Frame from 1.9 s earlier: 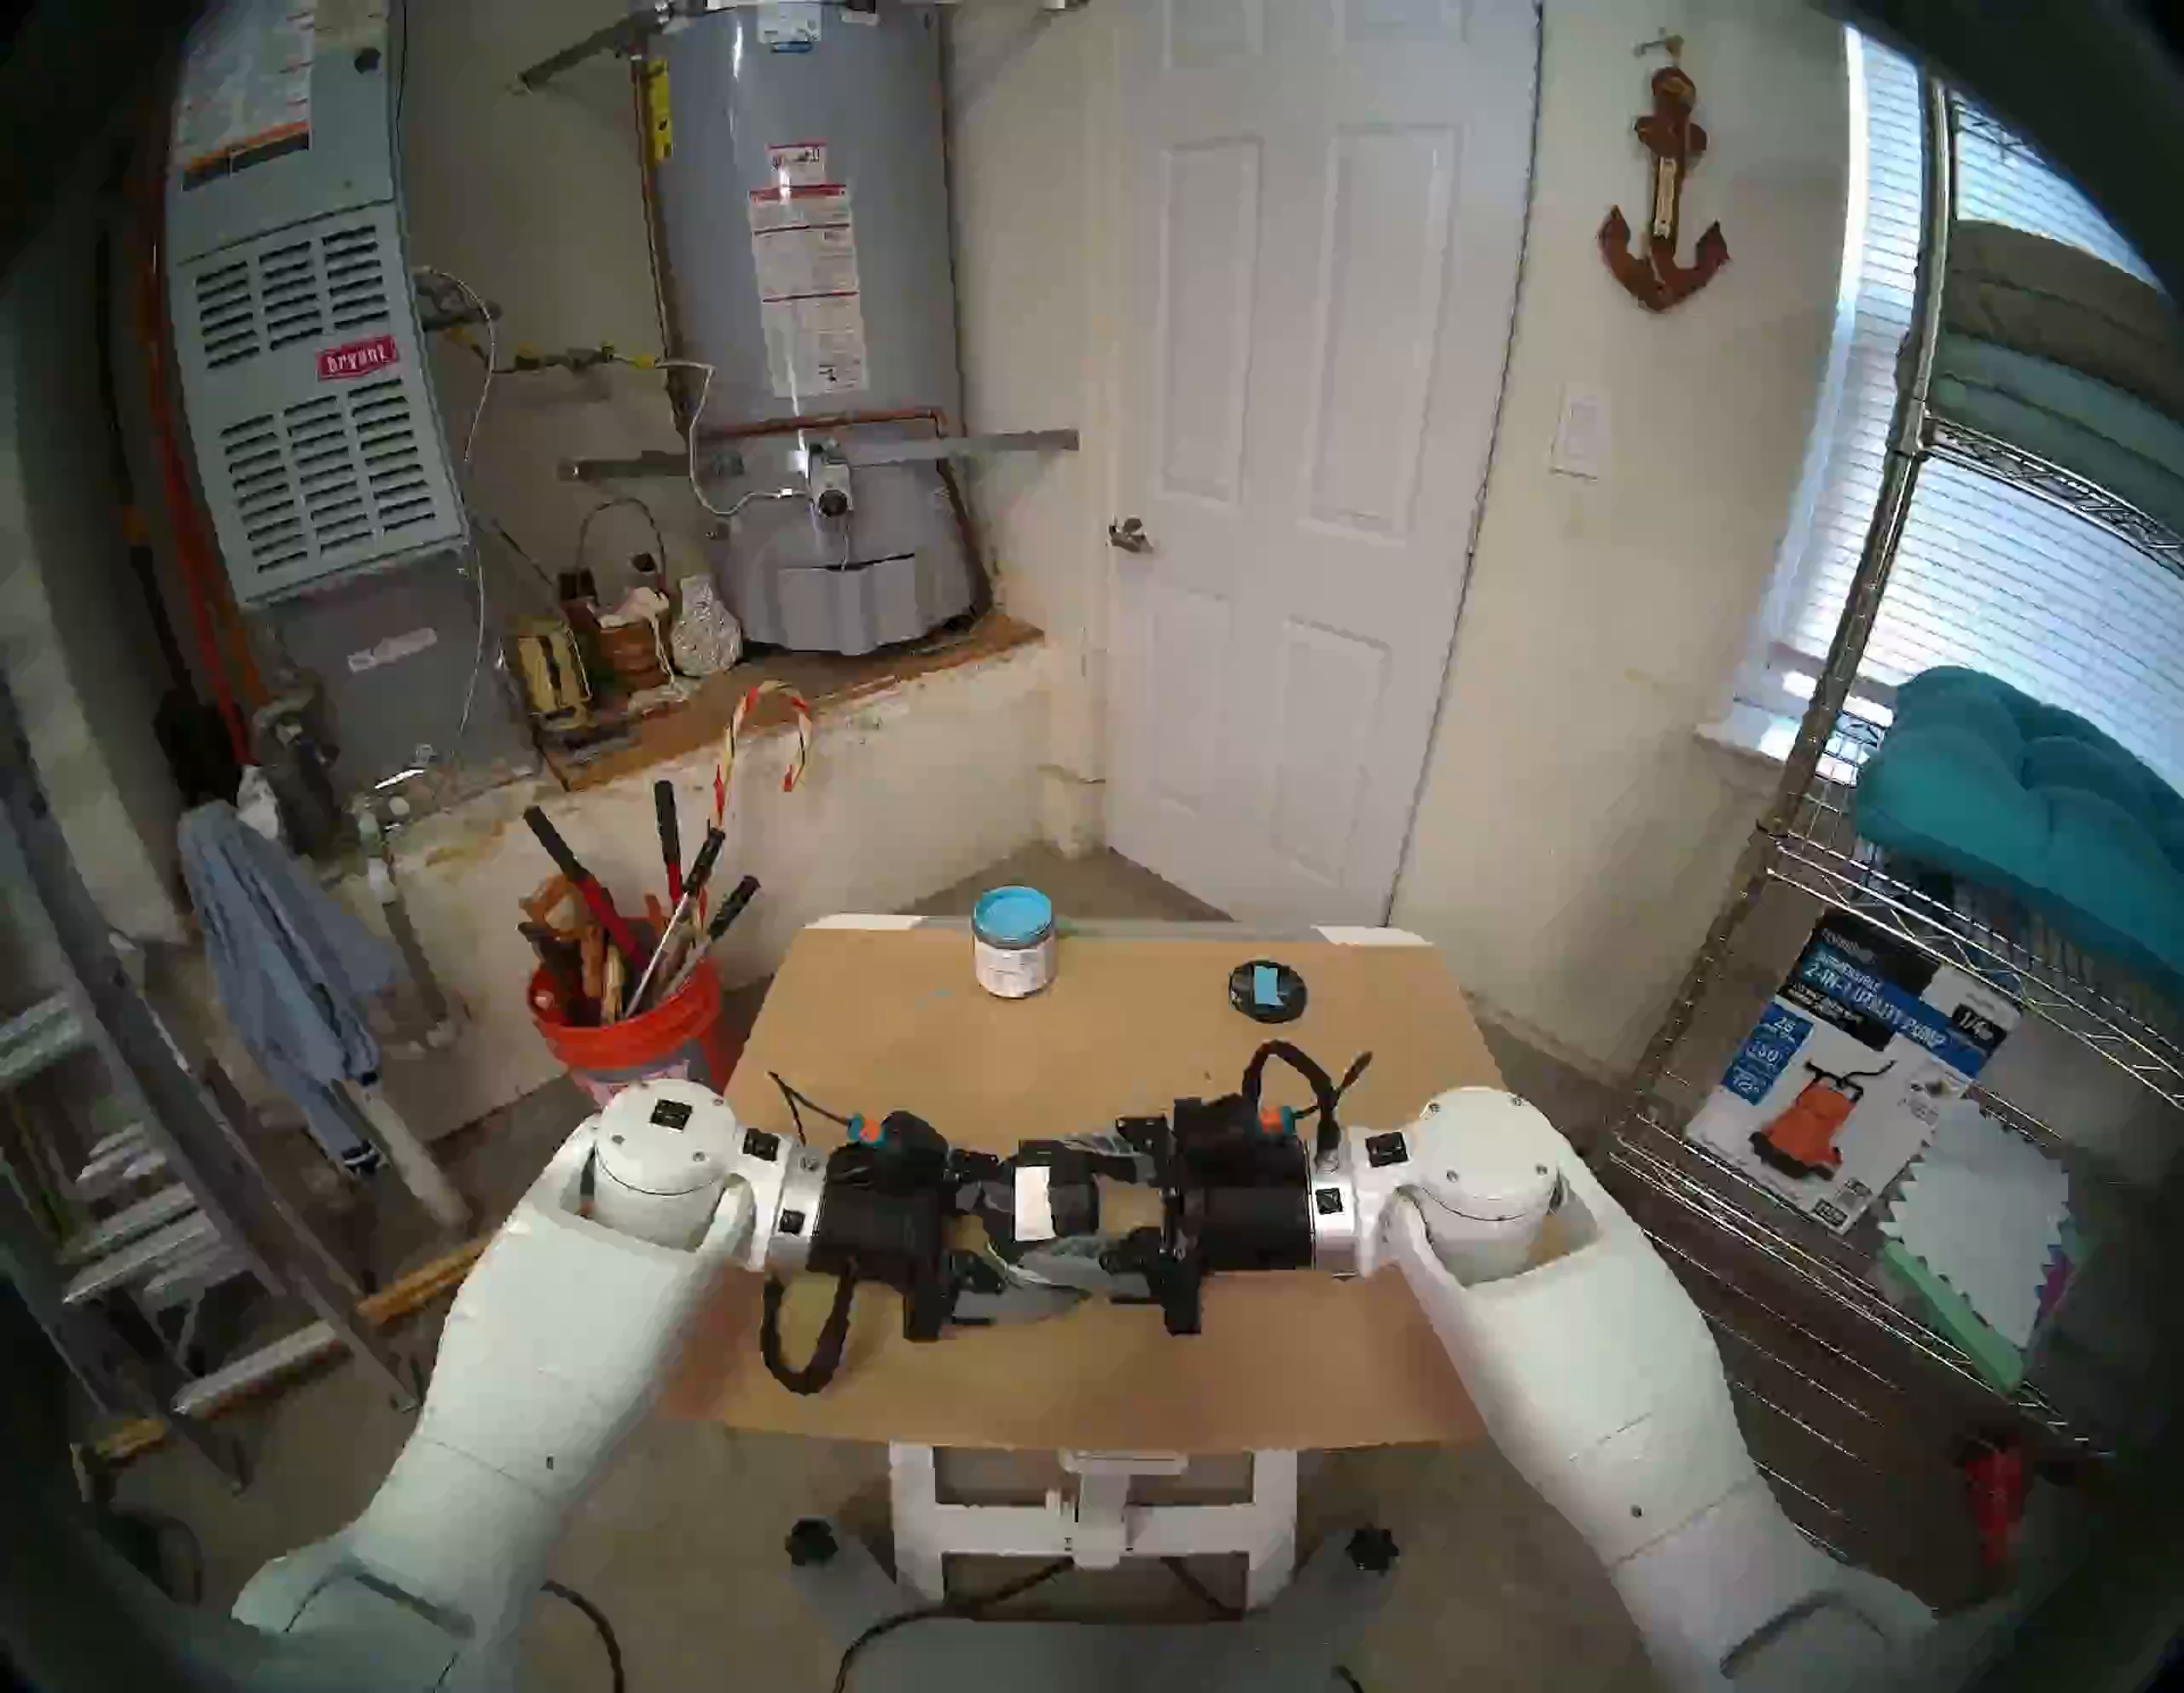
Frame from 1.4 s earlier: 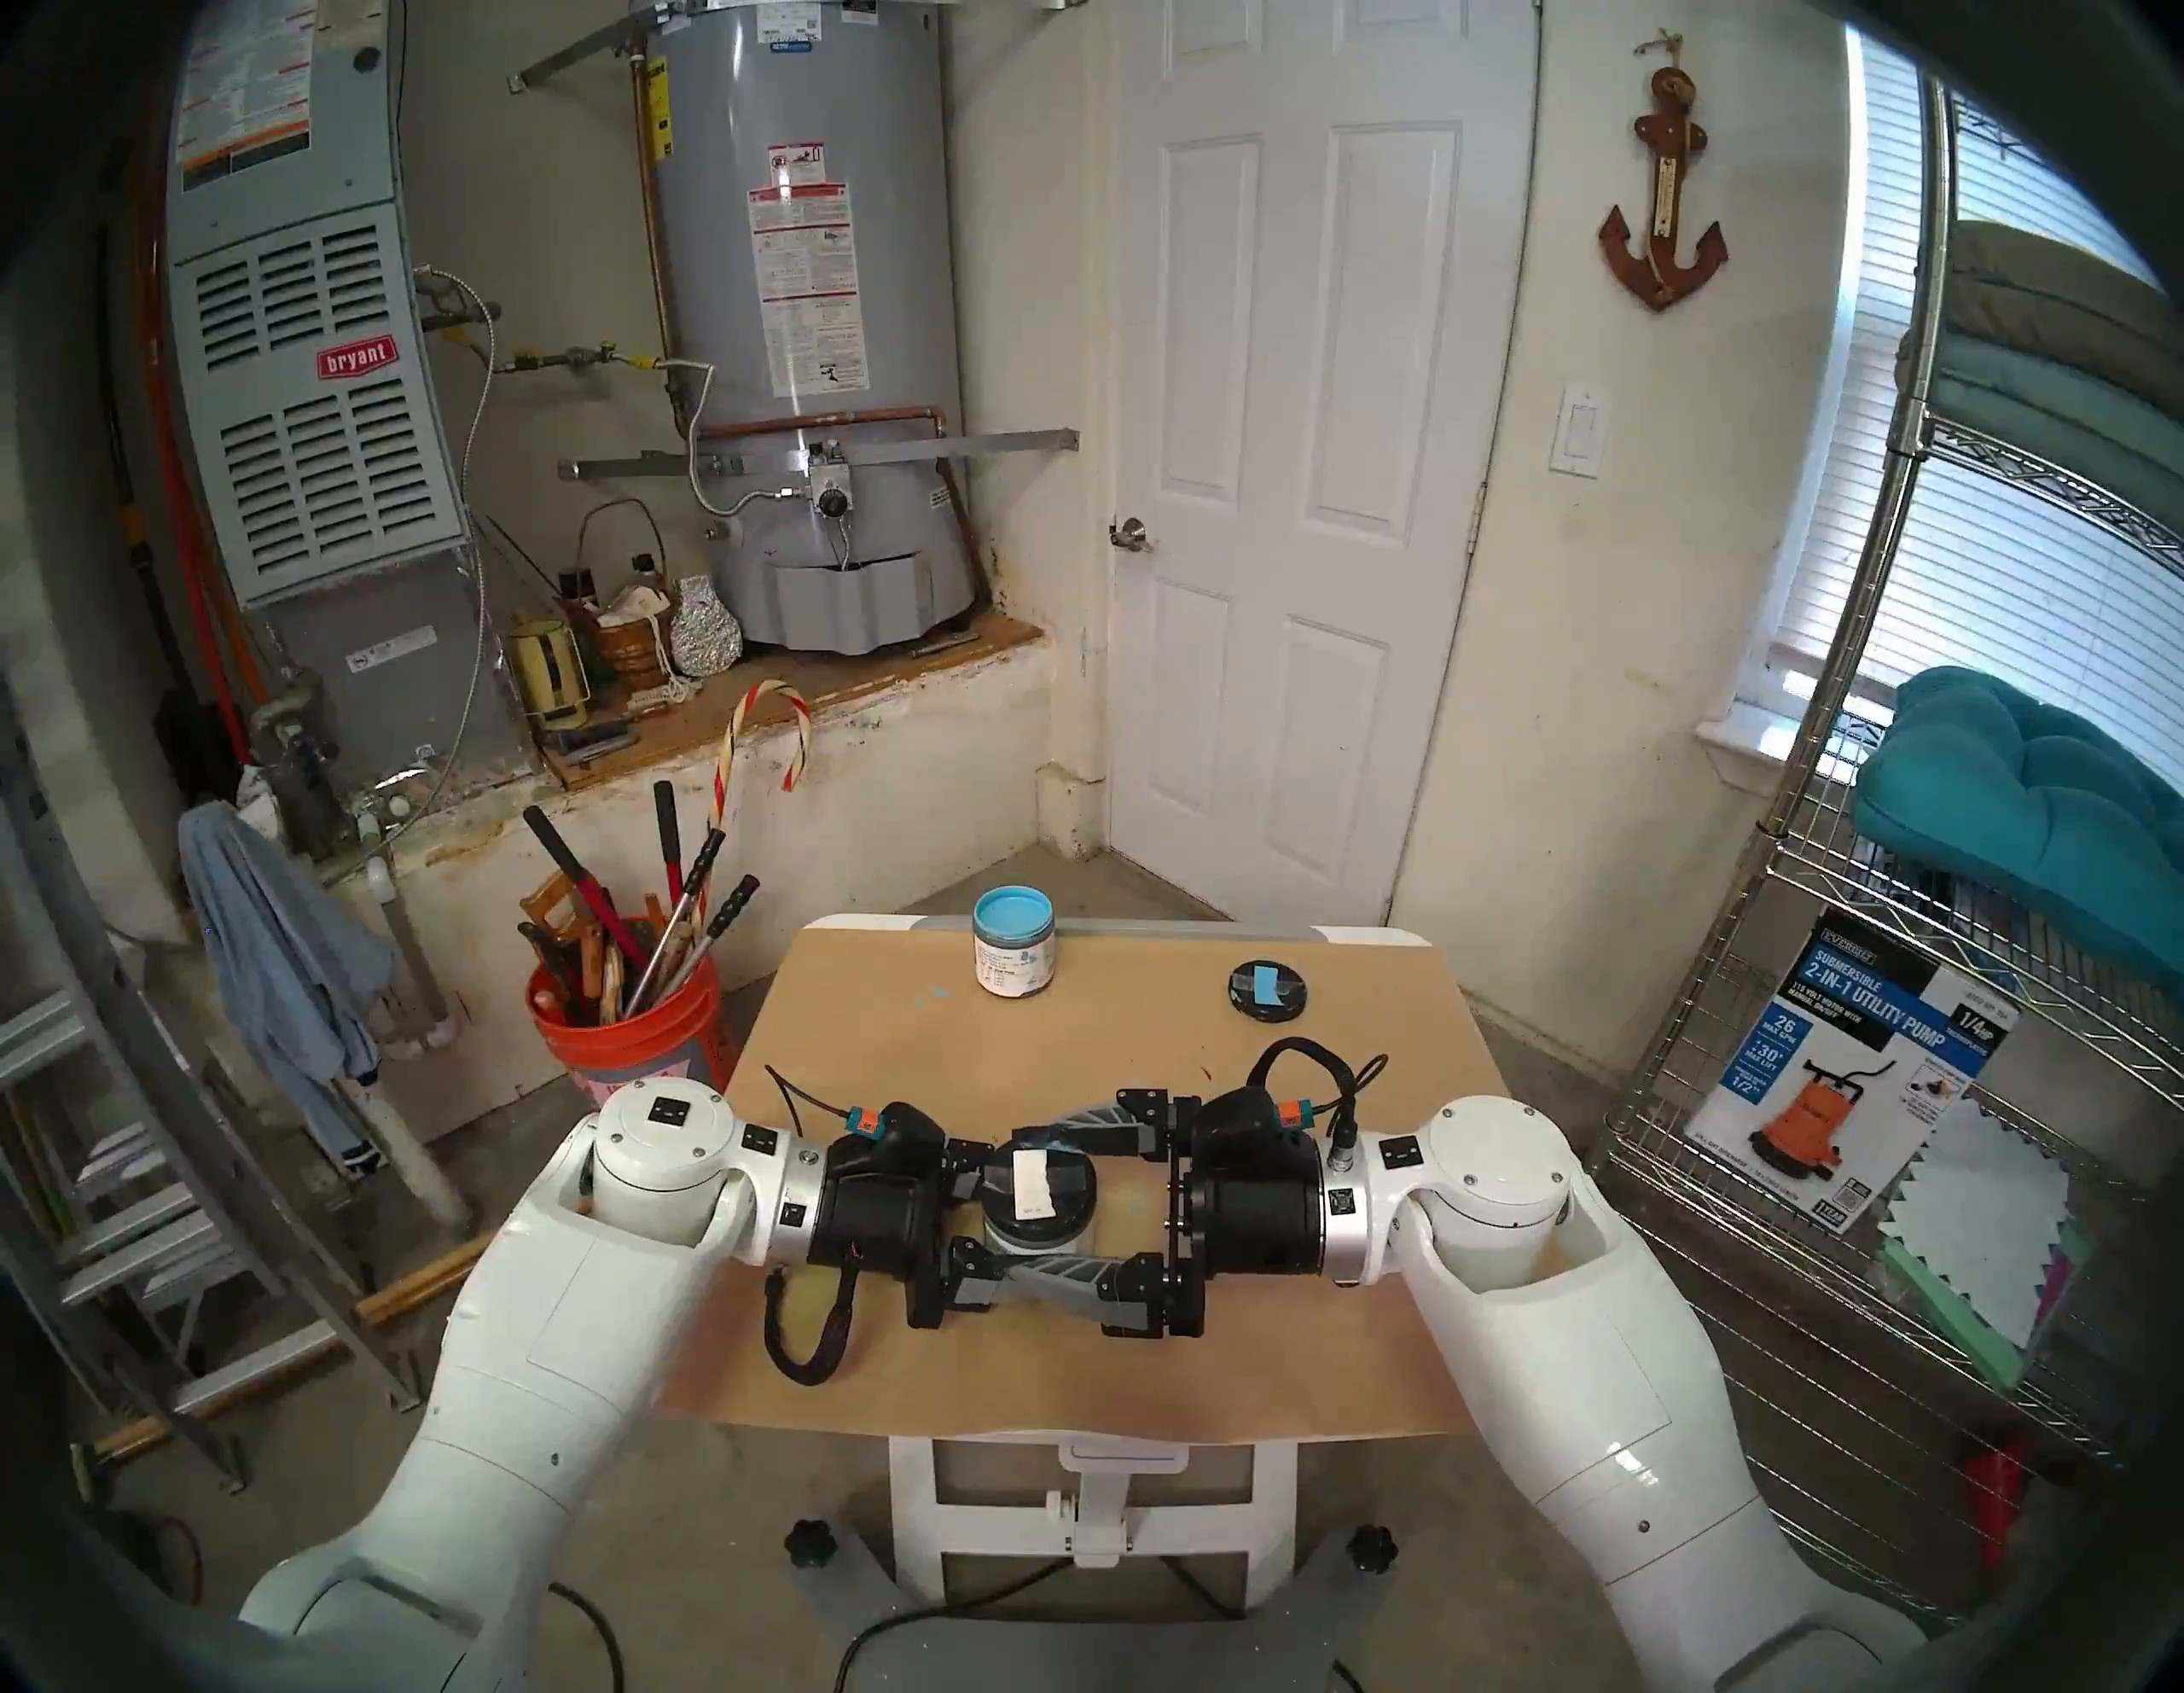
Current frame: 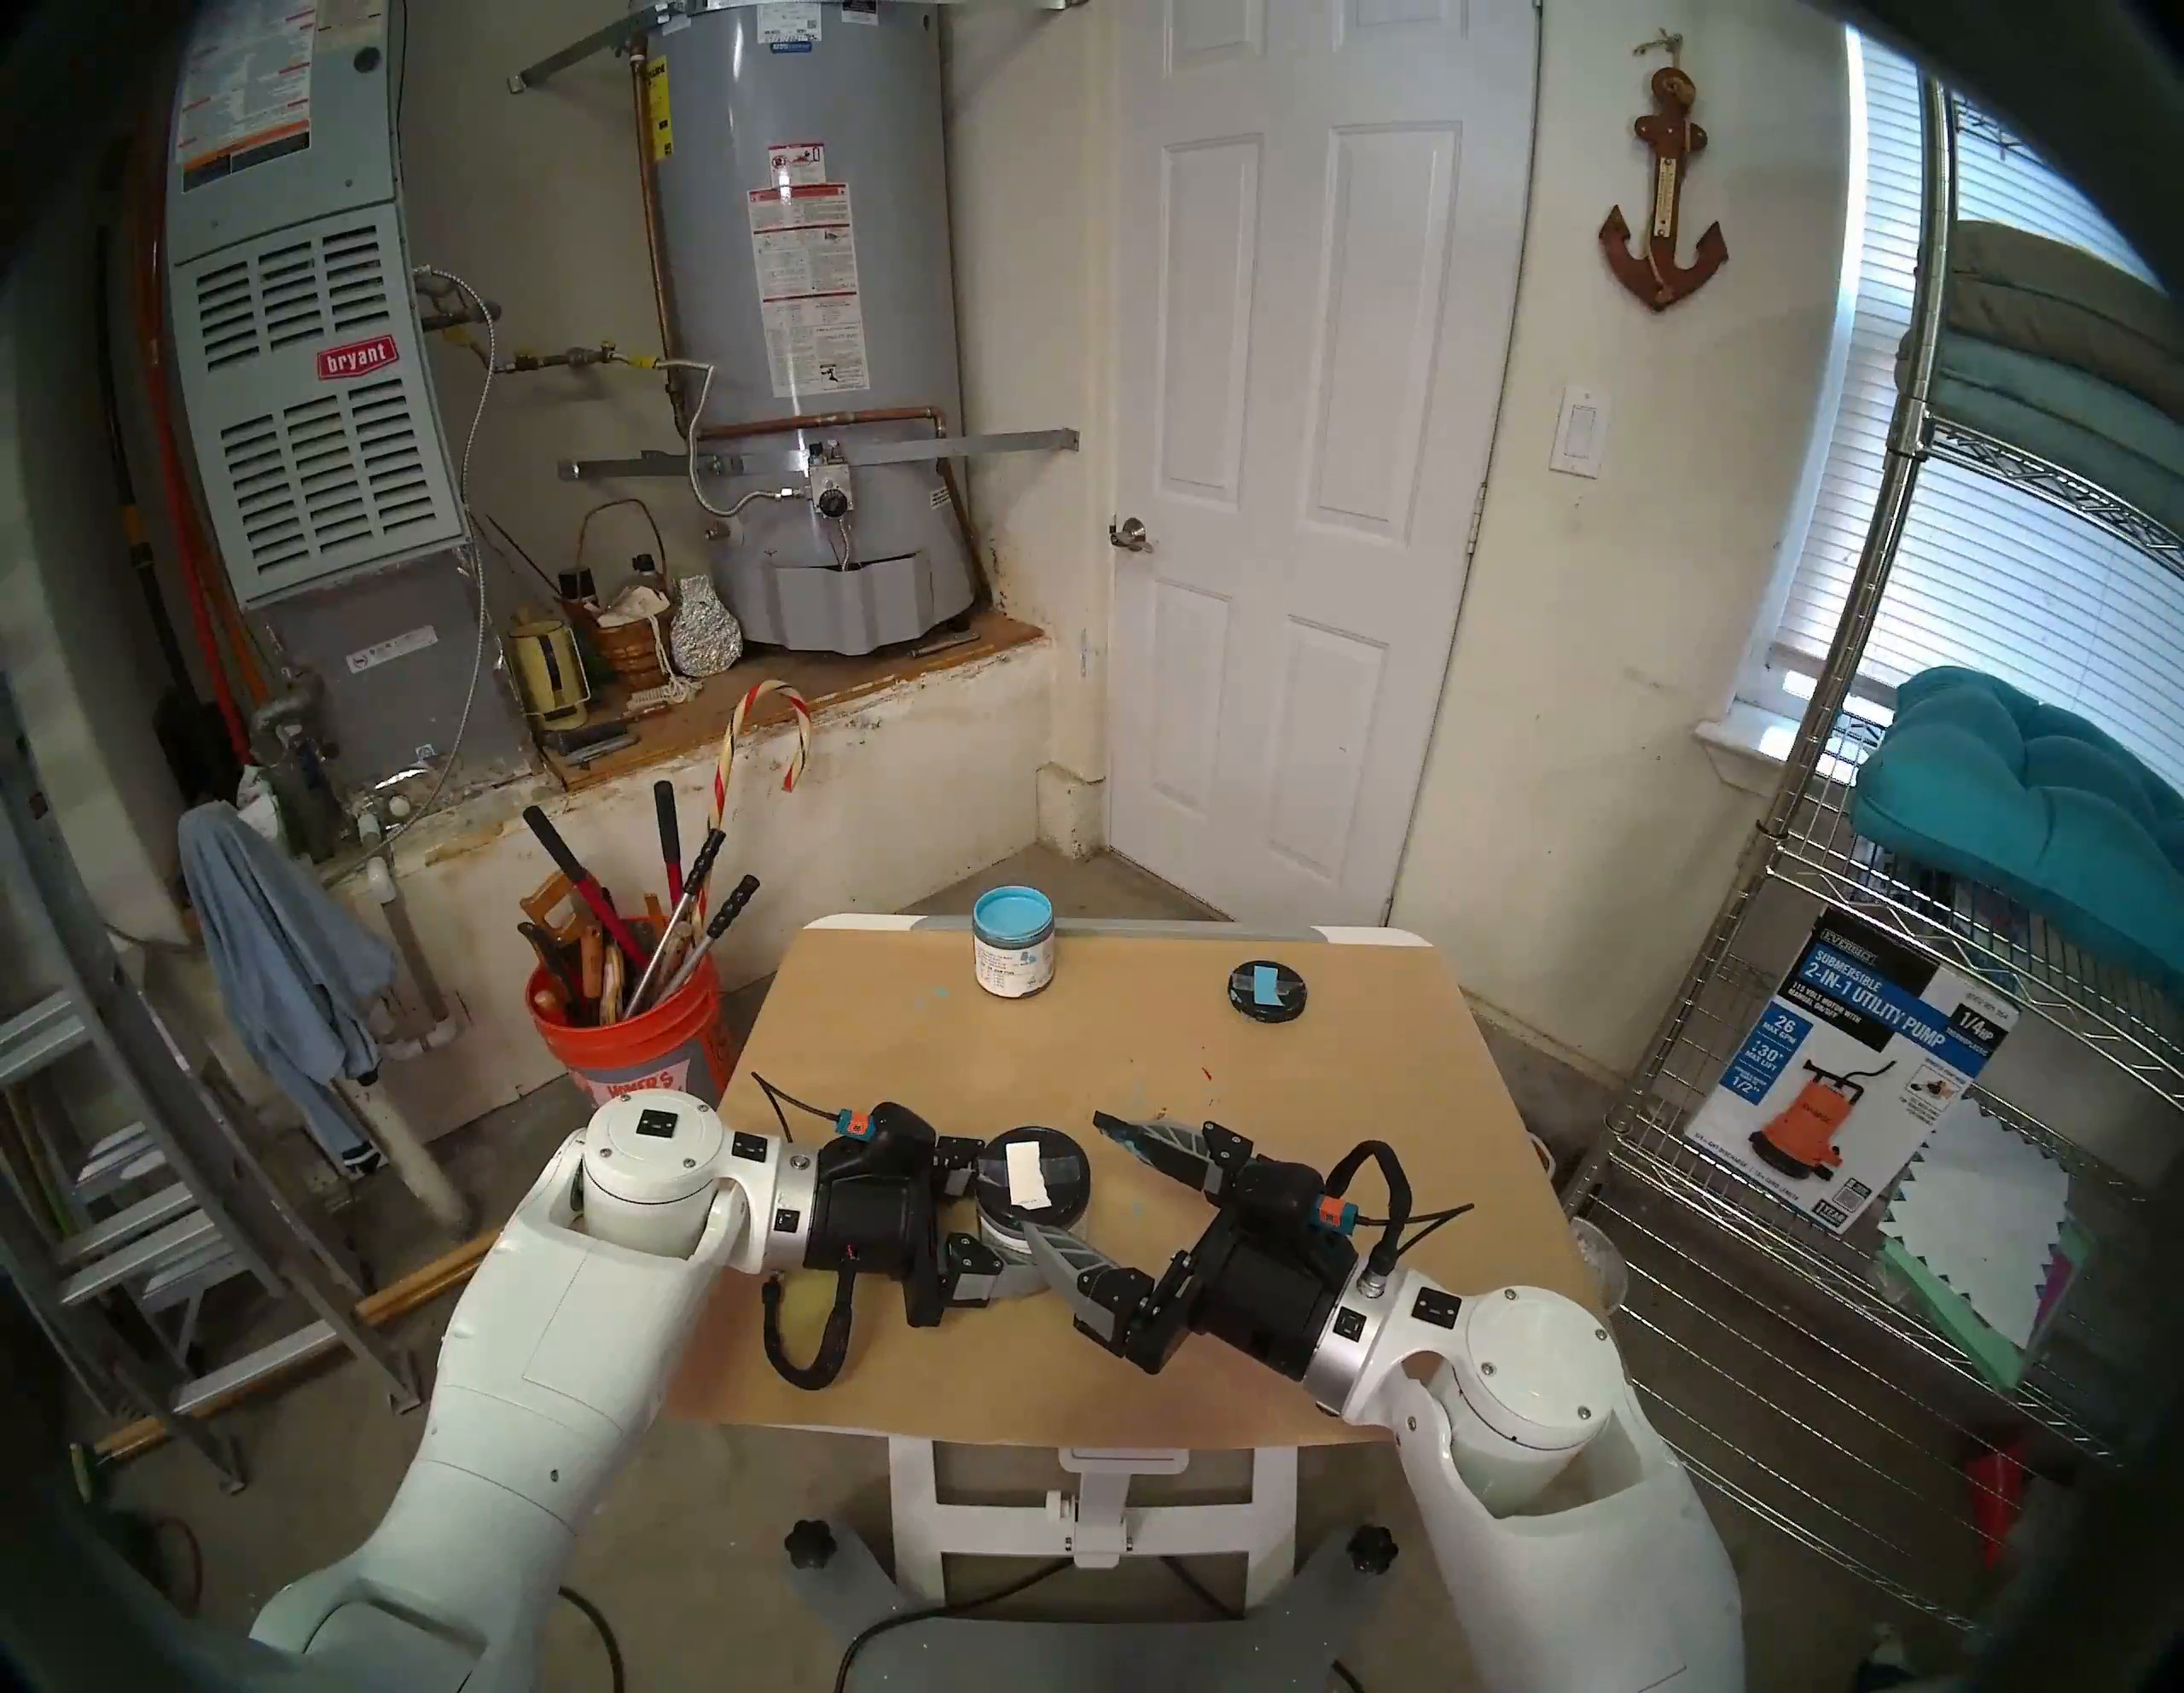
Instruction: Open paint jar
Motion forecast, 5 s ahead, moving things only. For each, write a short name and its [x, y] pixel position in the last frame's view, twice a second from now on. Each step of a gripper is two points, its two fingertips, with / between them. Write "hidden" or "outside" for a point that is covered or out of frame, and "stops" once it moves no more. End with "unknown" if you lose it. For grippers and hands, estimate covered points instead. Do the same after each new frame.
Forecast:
robot's right gripper: [1097, 1130]/[1022, 1211] [1082, 1140]/[1004, 1219] [1068, 1146]/[989, 1230] [1059, 1135]/[981, 1218] [1054, 1130]/[976, 1212] [1056, 1130]/[978, 1212] [1063, 1130]/[985, 1210] [1050, 1146]/[1003, 1201] [1046, 1155]/[1015, 1209] stops

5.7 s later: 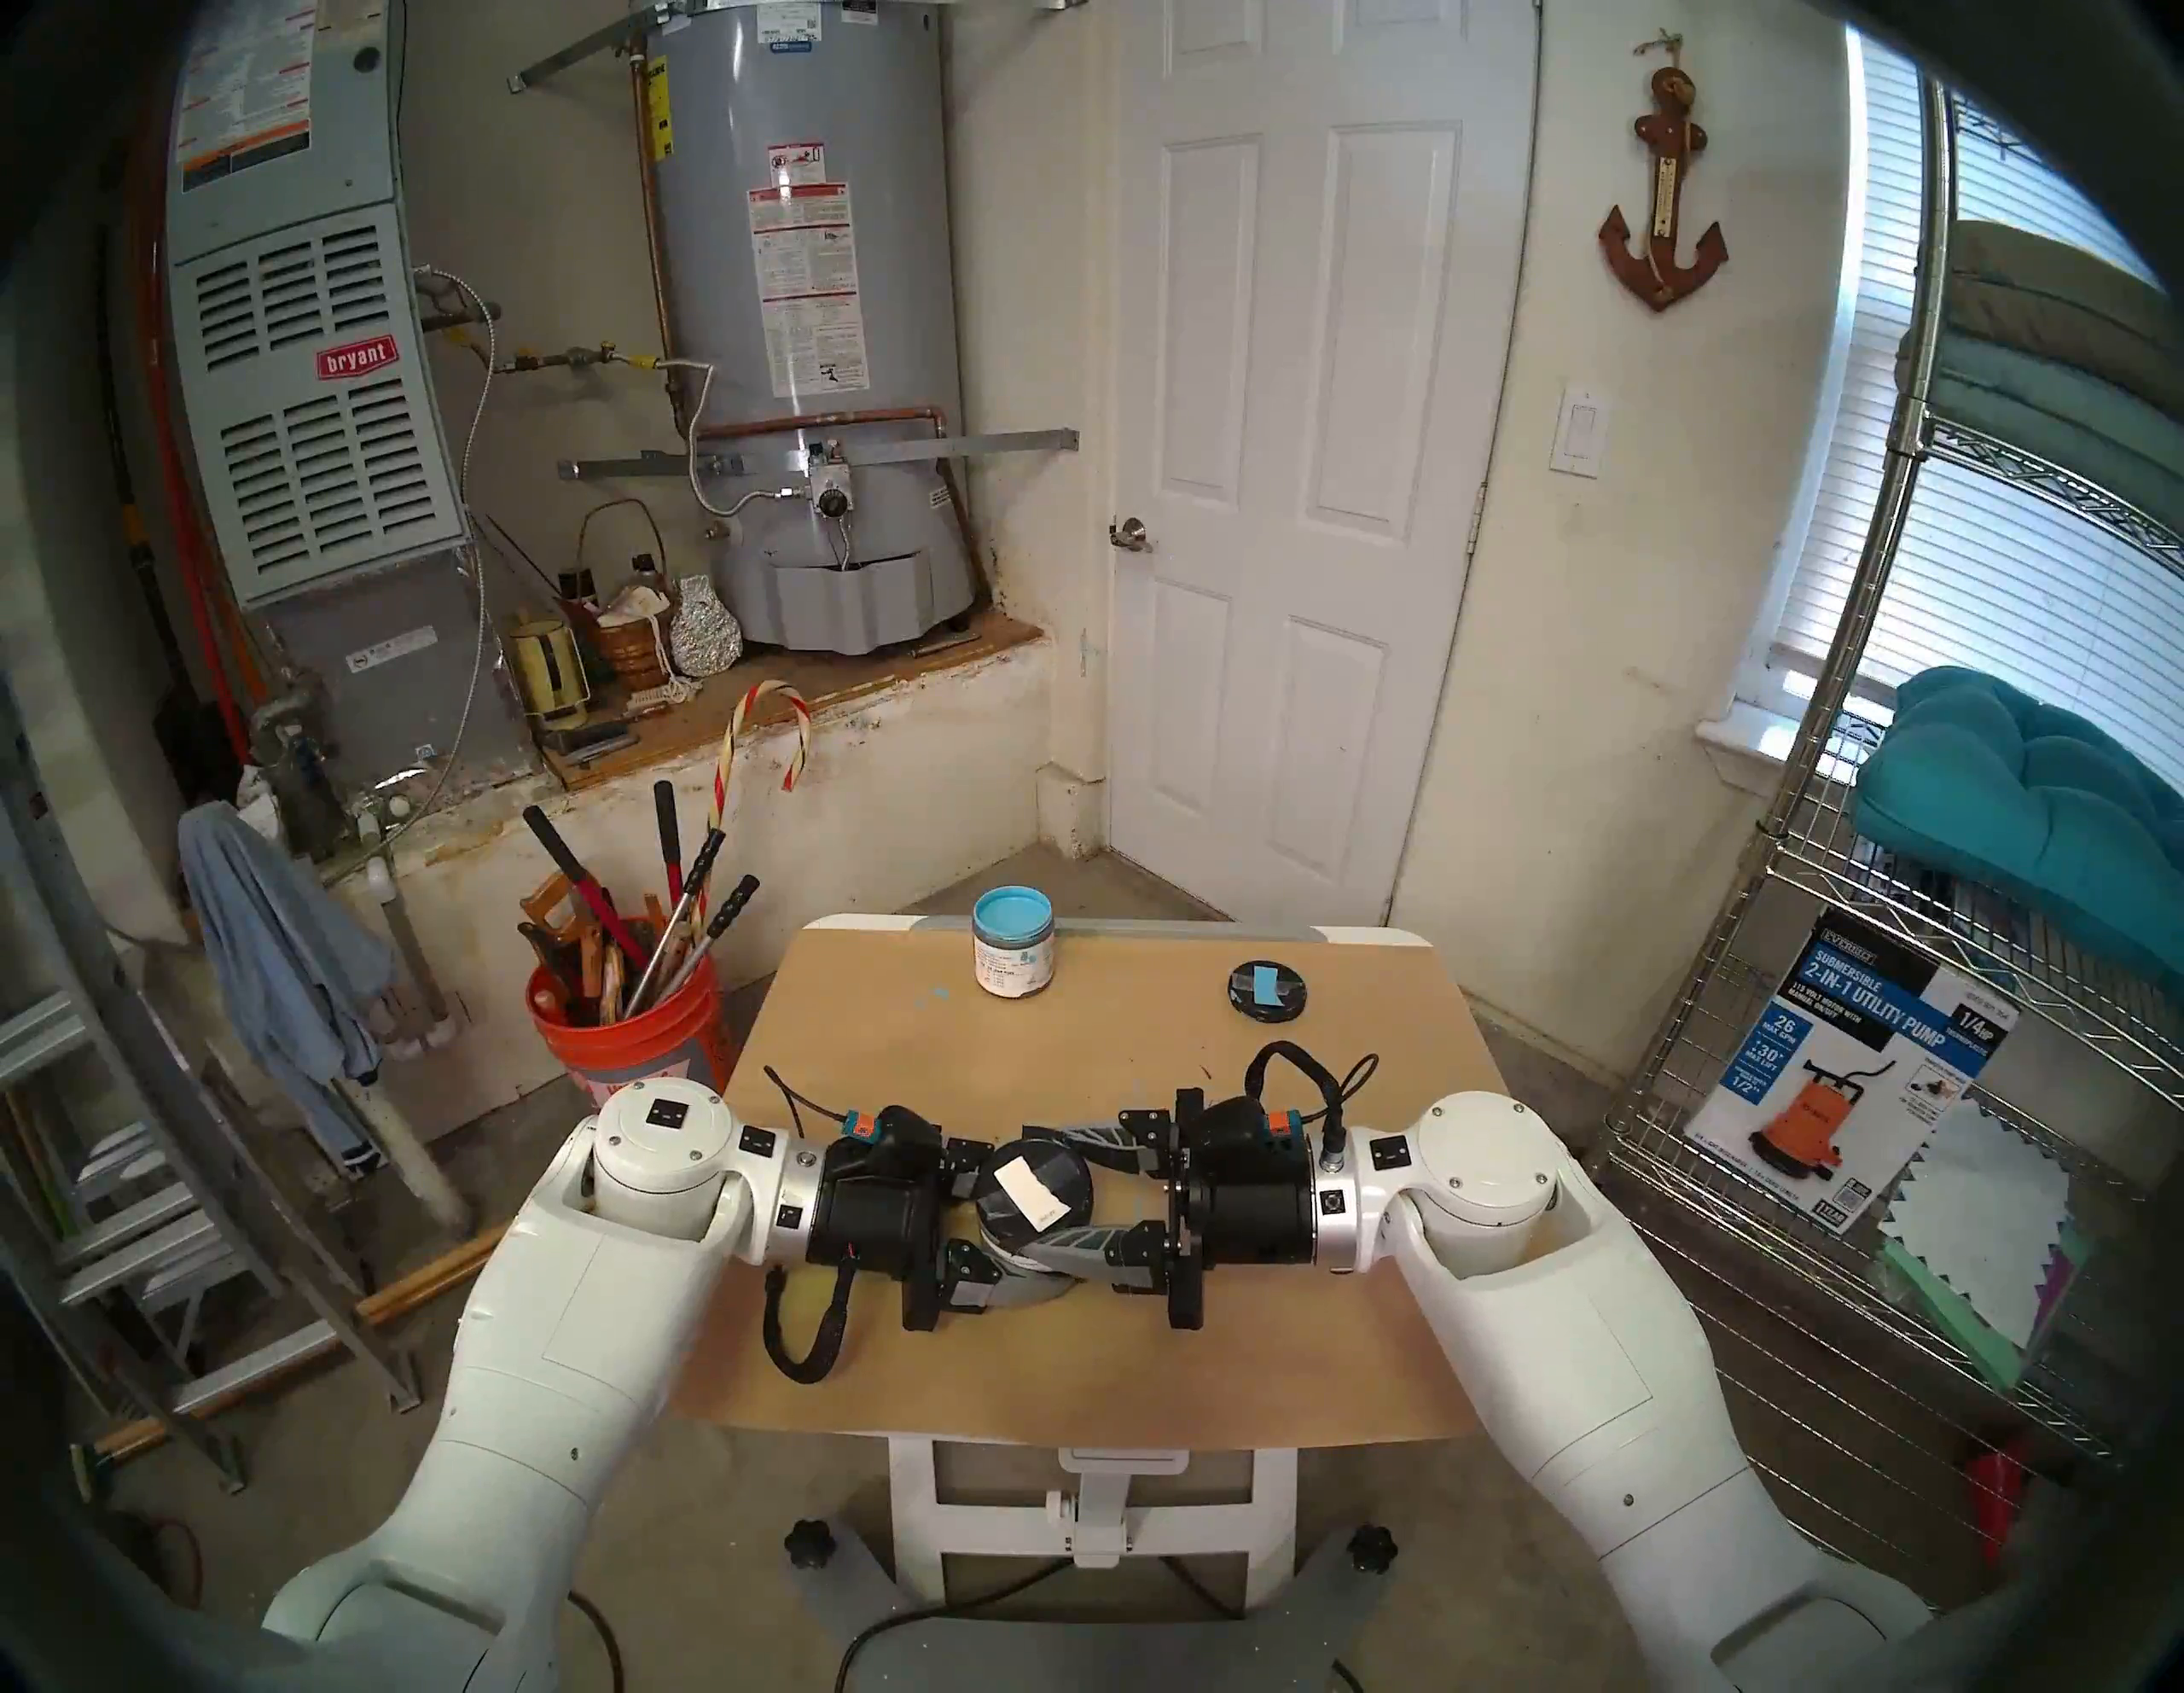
robot's right gripper: [1030, 1167]/[1021, 1227] [1026, 1125]/[1000, 1240] [1080, 1064]/[1021, 1158] [1077, 1095]/[999, 1191] [1057, 1132]/[968, 1223] [1070, 1108]/[982, 1190] [1079, 1087]/[990, 1165] [1083, 1076]/[994, 1152] [1082, 1073]/[993, 1148] [1073, 1085]/[985, 1162] [1073, 1115]/[986, 1193]

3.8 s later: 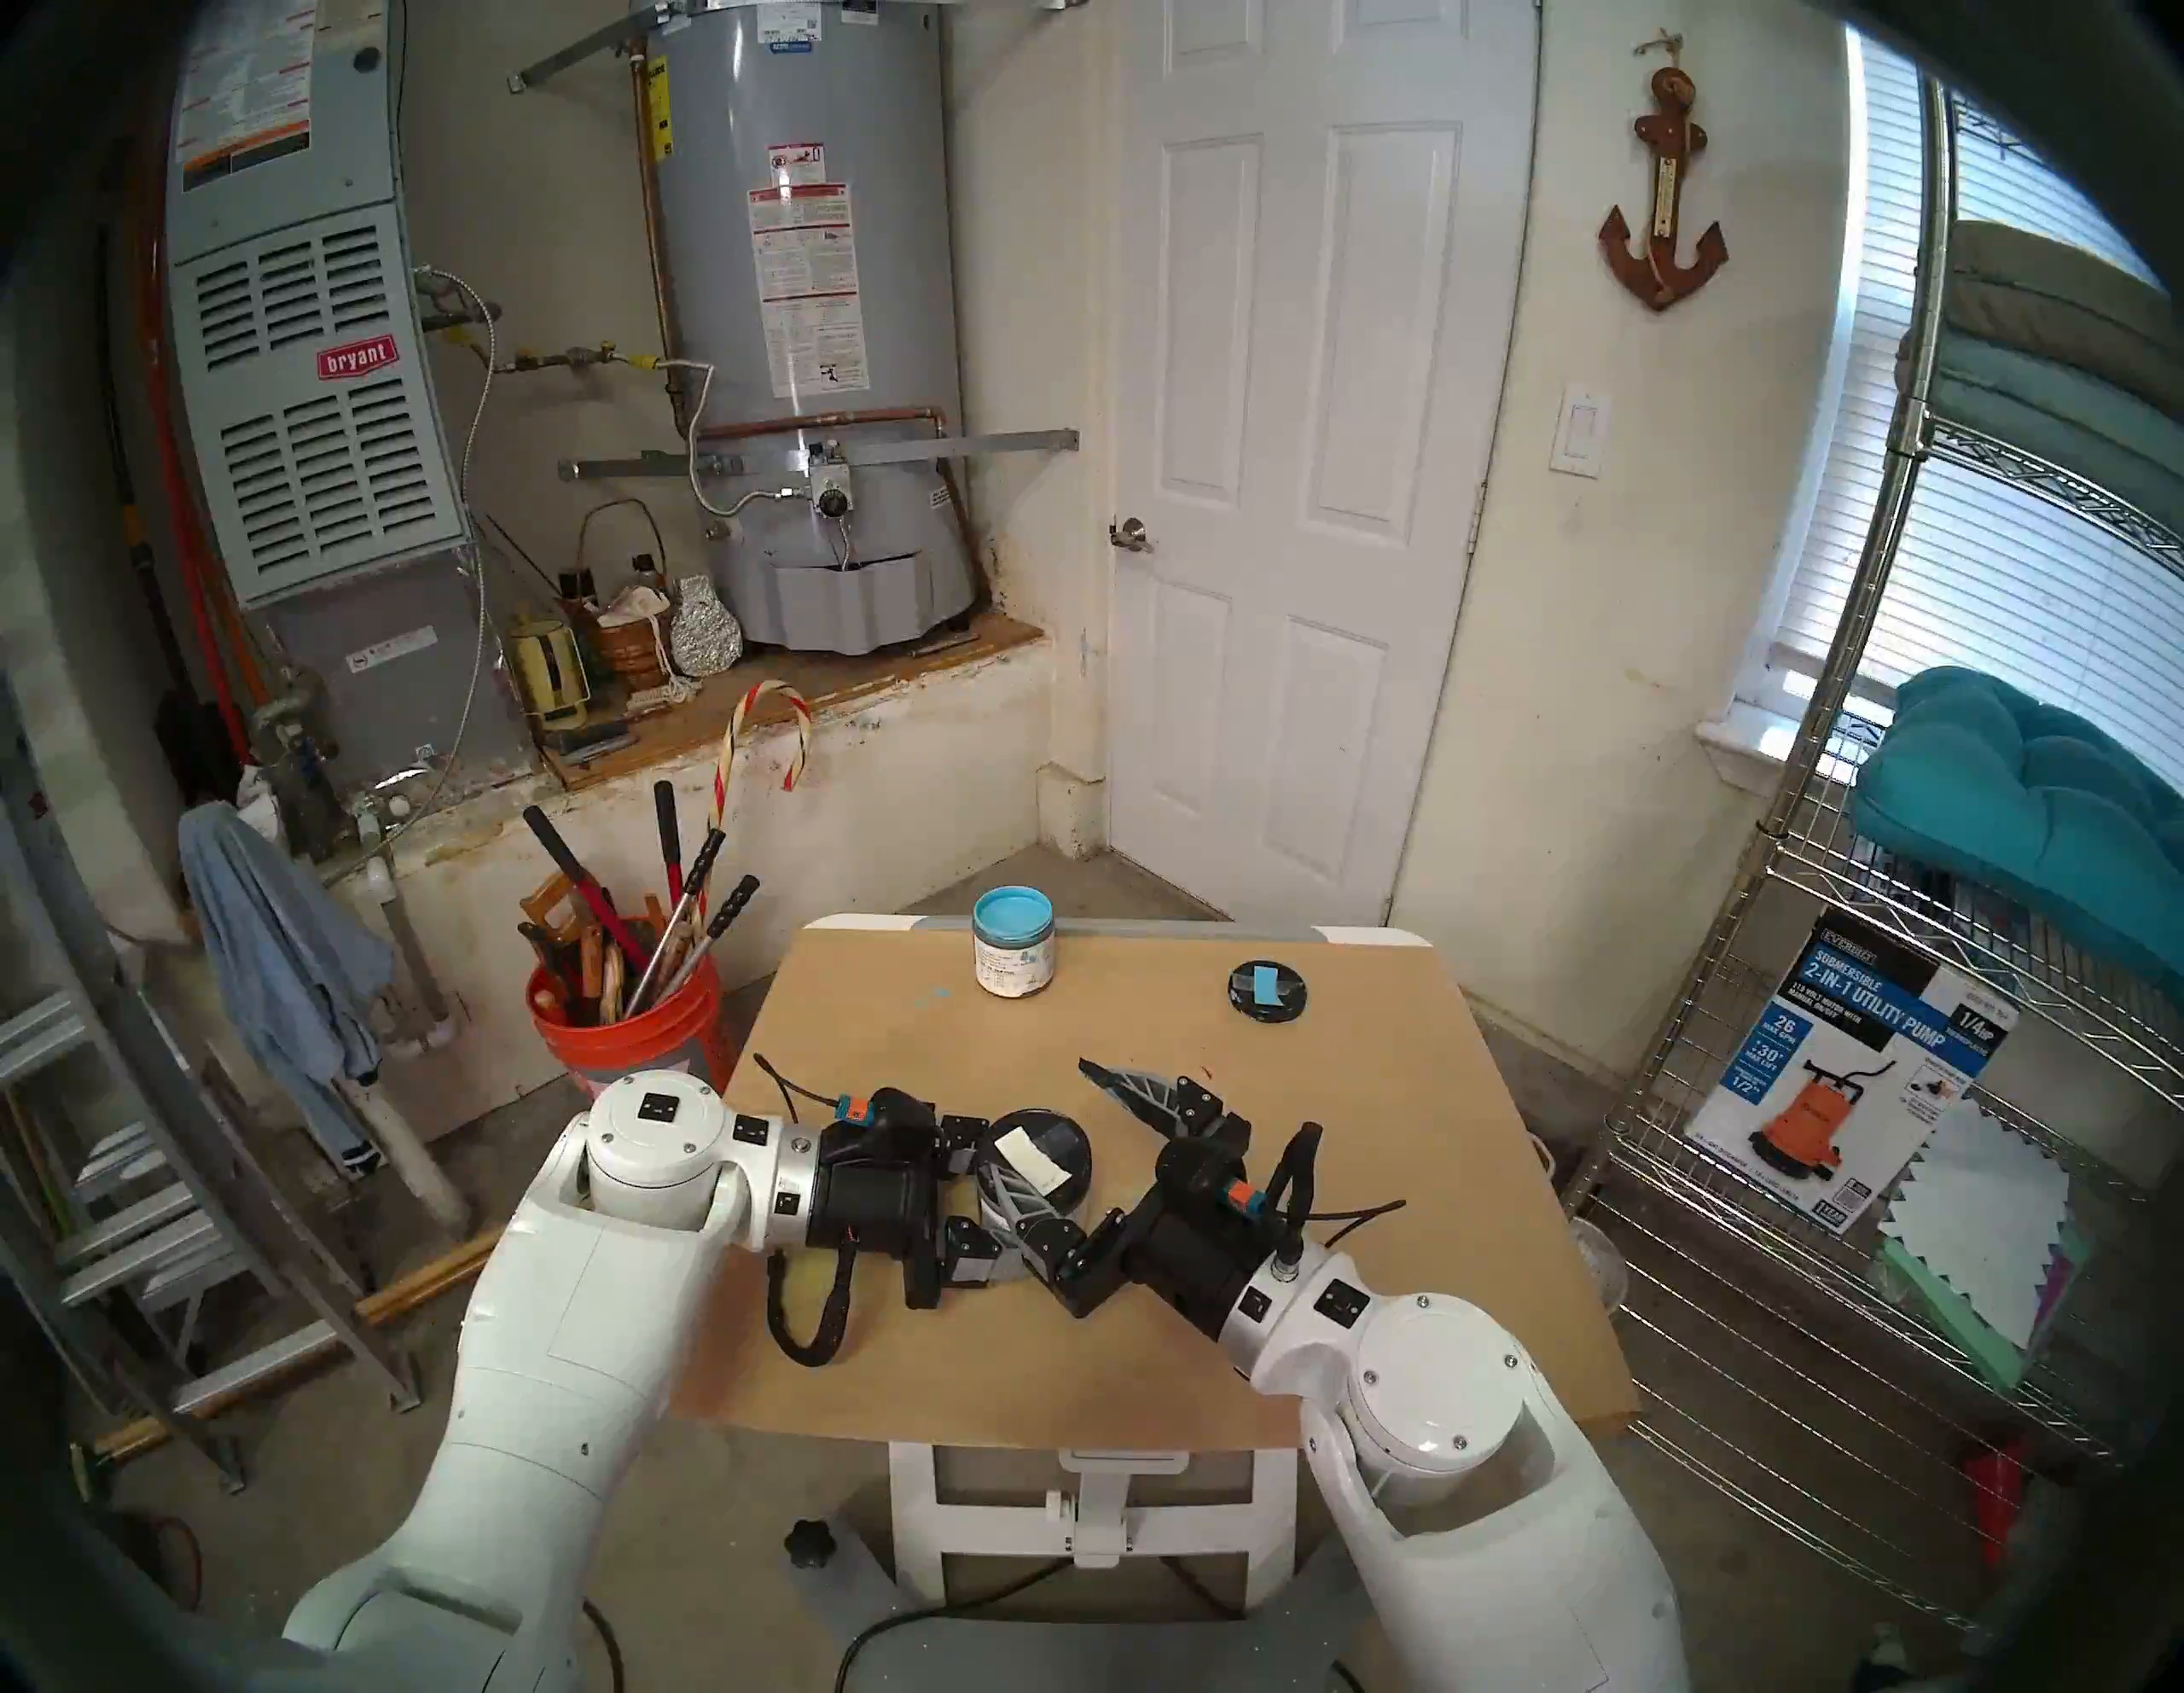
black lid with white label: [1034, 1161] [1035, 1167] [1037, 1174] [1037, 1178] [1037, 1180] [1035, 1177] [1038, 1176] [1040, 1187] [1036, 1195] stops
white paint jar: [1034, 1198] [1035, 1203] [1037, 1209] [1037, 1212] [1037, 1214] [1035, 1212] [1037, 1213] [1036, 1221] [1032, 1229] stops
robot's left gripper: [1063, 1170]/[1074, 1231] [1067, 1181]/[1078, 1242] [1067, 1187]/[1079, 1246] [1067, 1188]/[1079, 1248] [1067, 1188]/[1078, 1248] [1064, 1188]/[1076, 1248] [1064, 1188]/[1076, 1247] [1067, 1200]/[1077, 1261] [1065, 1207]/[1075, 1269] stops
robot's right gripper: [1083, 1073]/[993, 1149] [1078, 1076]/[989, 1152] [1071, 1111]/[984, 1189] [1069, 1118]/[982, 1196] [1060, 1119]/[974, 1195] [1037, 1135]/[990, 1187] [1028, 1138]/[995, 1194] [1022, 1157]/[1004, 1217] [1013, 1167]/[1000, 1230] [1004, 1177]/[997, 1242] [1001, 1188]/[1002, 1257]

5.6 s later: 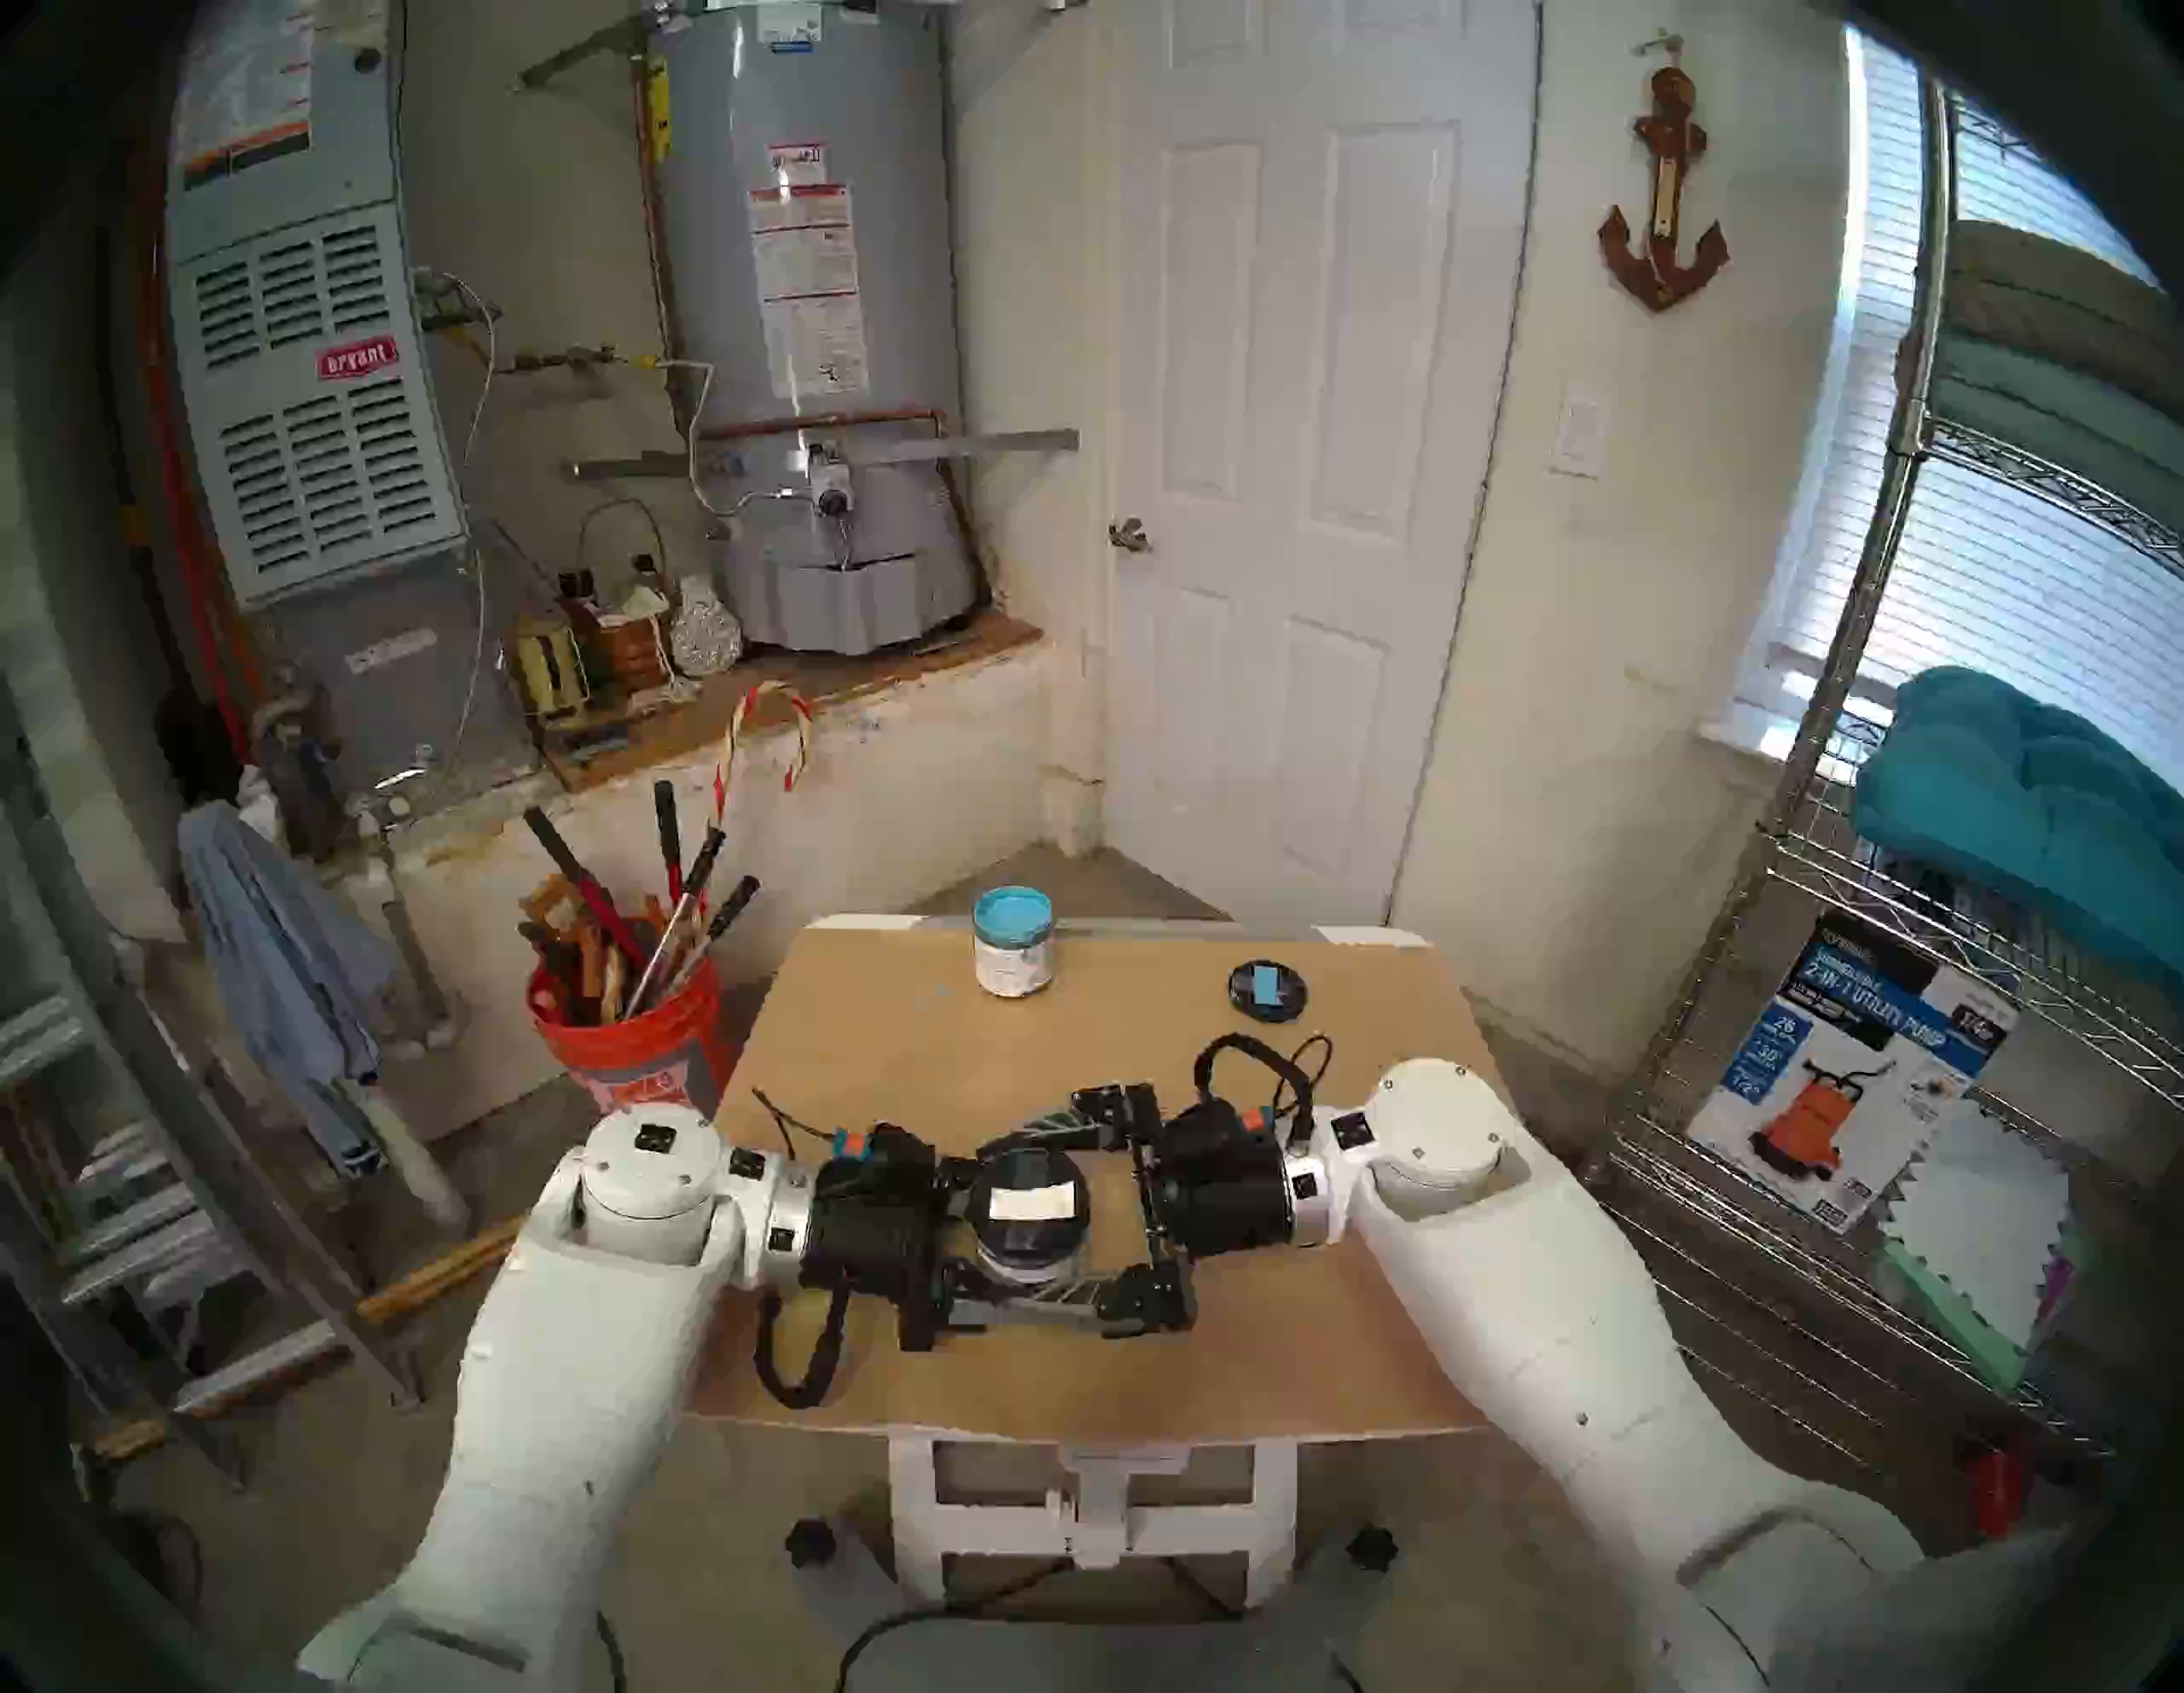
robot's right gripper: [988, 1161]/[997, 1284] [964, 1139]/[972, 1266] [990, 1060]/[969, 1173] [1011, 1054]/[983, 1161] [1022, 1037]/[991, 1143] [1042, 1057]/[1006, 1158] [1035, 1094]/[987, 1199] [1041, 1111]/[984, 1214] [1032, 1110]/[970, 1213] [1034, 1101]/[969, 1201] [1029, 1098]/[962, 1190]

